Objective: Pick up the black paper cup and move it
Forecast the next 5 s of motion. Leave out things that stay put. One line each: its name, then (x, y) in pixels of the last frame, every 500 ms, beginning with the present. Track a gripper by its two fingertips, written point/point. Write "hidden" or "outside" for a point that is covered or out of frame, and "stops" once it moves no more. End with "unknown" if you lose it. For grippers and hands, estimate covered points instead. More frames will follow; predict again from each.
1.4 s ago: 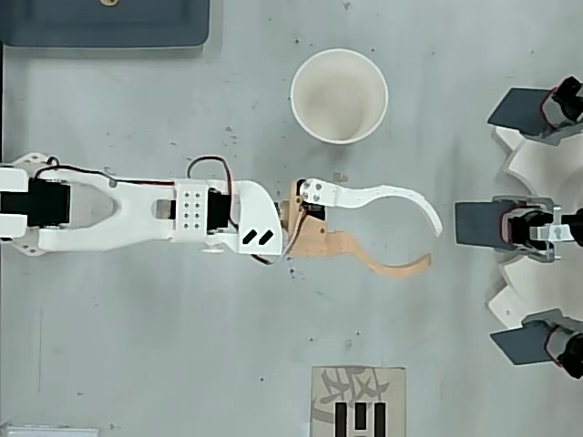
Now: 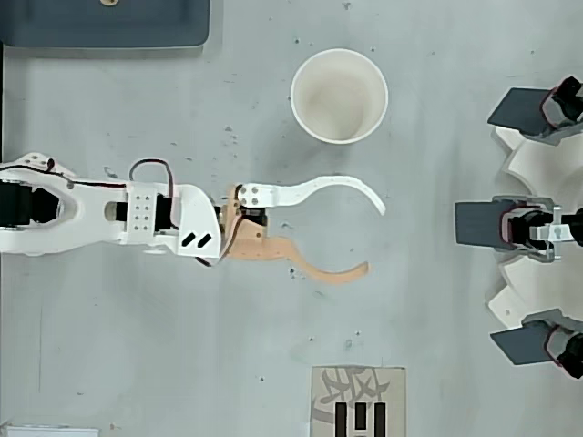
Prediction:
gripper: (344, 233)/(345, 216) (314, 231)/(315, 205) (281, 229)/(282, 188) (262, 221)/(261, 174) (260, 183)/(253, 135) (272, 158)/(261, 108) (298, 134)/(283, 84) (318, 129)/(304, 80) (333, 115)/(317, 66) (344, 113)/(329, 67) (350, 114)/(338, 75)

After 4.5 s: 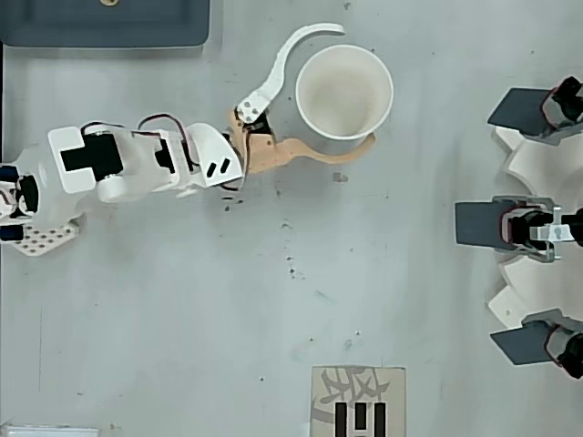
paper cup with white interior: (344, 92) (344, 92) (344, 96) (343, 108) (327, 112) (303, 115) (275, 125) (260, 152) (261, 173) (291, 188) (330, 203)
gripper: (344, 113)/(329, 67) (350, 114)/(338, 75) (350, 114)/(343, 89) (349, 114)/(346, 102) (338, 115)/(335, 105) (313, 120)/(310, 109) (284, 131)/(281, 120) (264, 150)/(261, 139) (268, 173)/(266, 162) (300, 190)/(299, 178) (335, 206)/(335, 193)

